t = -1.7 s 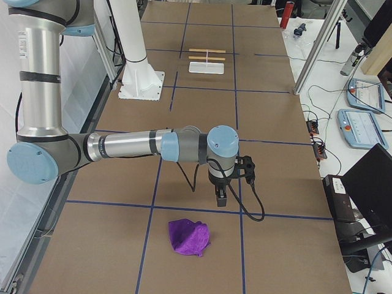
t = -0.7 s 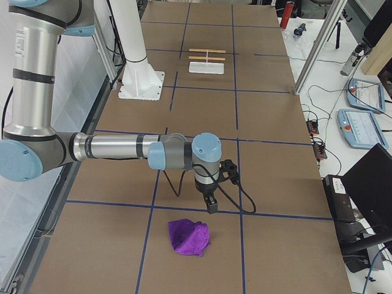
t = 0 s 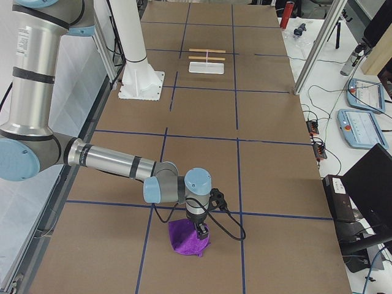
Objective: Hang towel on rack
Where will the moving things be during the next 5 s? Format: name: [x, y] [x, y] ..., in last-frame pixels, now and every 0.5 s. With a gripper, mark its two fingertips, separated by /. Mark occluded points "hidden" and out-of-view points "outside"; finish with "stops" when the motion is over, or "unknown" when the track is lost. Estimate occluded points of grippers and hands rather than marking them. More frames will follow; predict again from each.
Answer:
purple towel: [189, 237] [192, 232] [199, 216] [214, 171] [228, 126] [234, 94] [228, 79] [224, 72] [220, 69] [216, 68] [215, 67]
robot's left gripper: outside outside outside outside [244, 2]/[243, 6] [239, 19]/[243, 21] [228, 37]/[237, 36] [223, 47]/[234, 47] [221, 52]/[231, 53] [219, 55]/[229, 56] [219, 60]/[223, 60]
robot's right gripper: [192, 220]/[200, 236] [195, 229]/[197, 232] [212, 203]/[212, 204] [236, 149]/[237, 149] [242, 100]/[243, 100] [236, 79]/[236, 79] [230, 65]/[230, 66] [226, 57]/[226, 57] [220, 54]/[220, 54] [216, 51]/[217, 51] [216, 50]/[216, 50]

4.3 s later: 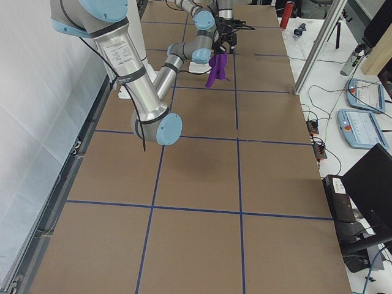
purple towel: [217, 68] [216, 68] [215, 67] [215, 66] [216, 63] [216, 61] [217, 57] [216, 54] [216, 57] stops
robot's left gripper: [220, 54]/[230, 54] [218, 58]/[225, 59] [219, 60]/[221, 60] [220, 60]/[220, 60] [222, 56]/[223, 56] [220, 48]/[220, 48] [220, 42]/[220, 42] [219, 39]/[219, 40] [220, 38]/[222, 39] [222, 28]/[223, 32] [229, 8]/[225, 14]
robot's right gripper: [217, 52]/[218, 53] [216, 50]/[216, 50] [216, 50]/[216, 50] [215, 50]/[216, 51] [211, 54]/[221, 62] [220, 73]/[228, 84] [238, 106]/[247, 117] [246, 127]/[258, 138] [245, 140]/[256, 154] [238, 165]/[247, 183] [222, 187]/[227, 208]

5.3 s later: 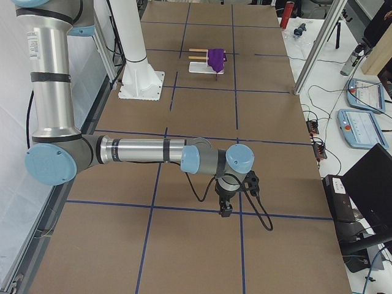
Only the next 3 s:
robot's left gripper: outside/[222, 4] outside/[215, 3] outside outside stops
robot's right gripper: [217, 191]/[221, 212] [217, 190]/[221, 211] [218, 190]/[222, 211] [219, 189]/[222, 210] [221, 186]/[224, 208] [223, 181]/[225, 202] [223, 181]/[225, 202]

